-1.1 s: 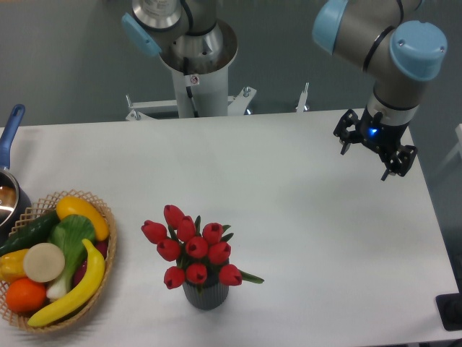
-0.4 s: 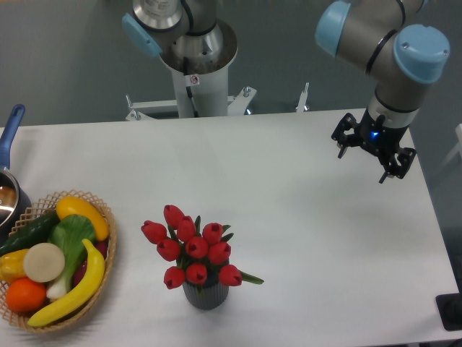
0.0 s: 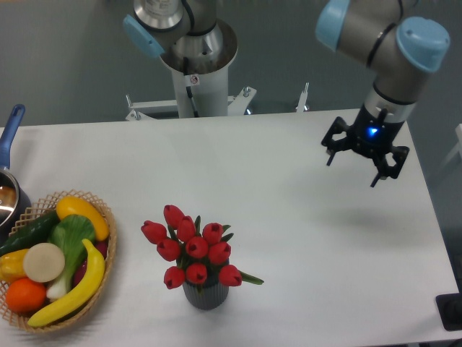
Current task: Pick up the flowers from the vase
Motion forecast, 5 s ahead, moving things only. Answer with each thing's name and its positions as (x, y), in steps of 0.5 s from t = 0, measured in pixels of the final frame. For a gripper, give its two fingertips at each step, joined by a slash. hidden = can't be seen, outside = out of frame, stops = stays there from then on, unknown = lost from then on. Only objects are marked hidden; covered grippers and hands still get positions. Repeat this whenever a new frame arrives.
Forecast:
red tulip bouquet: (195, 250) (195, 250) (195, 250) (195, 250) (195, 253) (195, 256) (196, 256) (197, 244) (198, 233) (200, 210) (220, 191)
gripper: (371, 182)/(331, 163) (326, 202)/(284, 184) (269, 225)/(229, 199) (229, 244)/(193, 211) (226, 266)/(191, 232) (221, 271)/(188, 237) (205, 261)/(200, 256) (210, 249)/(210, 249) (208, 234)/(208, 234) (204, 207)/(204, 207) (221, 196)/(221, 196)

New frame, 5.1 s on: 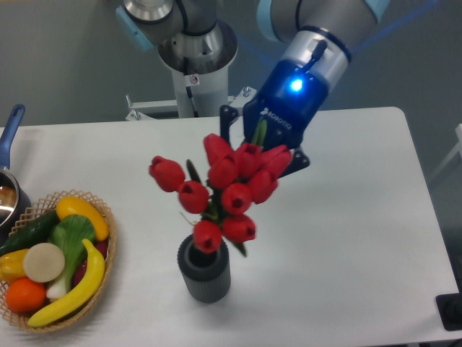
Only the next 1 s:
red tulip bouquet: (222, 189) (285, 184) (309, 204)
gripper: (224, 195)/(224, 195) (288, 186)/(288, 186) (316, 201)/(316, 201)

